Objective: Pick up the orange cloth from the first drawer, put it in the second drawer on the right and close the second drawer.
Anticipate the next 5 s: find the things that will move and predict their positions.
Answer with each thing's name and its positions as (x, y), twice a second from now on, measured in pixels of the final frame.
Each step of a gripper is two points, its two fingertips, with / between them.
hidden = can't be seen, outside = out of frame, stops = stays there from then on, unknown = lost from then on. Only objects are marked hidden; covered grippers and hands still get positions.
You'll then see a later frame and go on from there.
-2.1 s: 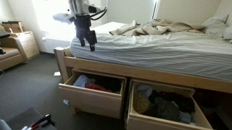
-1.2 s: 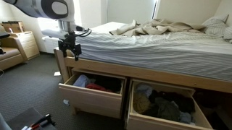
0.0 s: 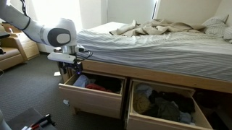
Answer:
gripper: (78, 76)/(66, 73) (84, 66)/(76, 62) (85, 67)/(77, 63) (85, 78)/(76, 76) (91, 75)/(83, 73) (99, 79)/(92, 77) (92, 83)/(84, 81) (94, 84)/(86, 82) (96, 86)/(88, 84) (96, 89)/(88, 87) (96, 87)/(89, 85)

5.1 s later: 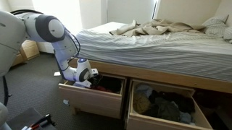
orange-red cloth: (98, 89) (98, 89) (98, 89) (98, 88) (102, 81) (107, 66) (120, 42) (158, 50) (172, 68) (142, 77) (152, 91)
gripper: (96, 87)/(89, 85) (97, 89)/(90, 87) (96, 88)/(93, 86) (95, 86)/(95, 86) (101, 66)/(101, 66) (108, 37)/(108, 37) outside outside (163, 17)/(163, 17) (151, 51)/(151, 51) (168, 74)/(167, 74)

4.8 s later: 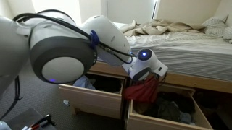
orange-red cloth: (144, 91) (164, 90) (171, 91) (157, 98) (151, 100) (149, 101) (149, 101) (149, 101) (149, 101) (149, 101) hidden
gripper: (158, 73)/(158, 73) (181, 60)/(181, 60) (184, 59)/(184, 59) (157, 74)/(157, 74) (149, 78)/(148, 76) (152, 82)/(150, 78) (173, 108)/(168, 97) (177, 112)/(171, 101) outside/(178, 119) outside/(165, 124) outside

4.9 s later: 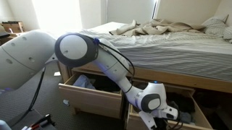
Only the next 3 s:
orange-red cloth: hidden (149, 101) (150, 98) (150, 96) (150, 94) (149, 90) hidden
wooden drawer: (165, 111) (165, 111) (165, 110) (165, 108) (165, 107) (162, 100) (161, 95)
gripper: outside outside outside/(149, 126) (151, 128)/(145, 118) (151, 127)/(145, 117) (144, 104)/(137, 98) (143, 96)/(136, 91)

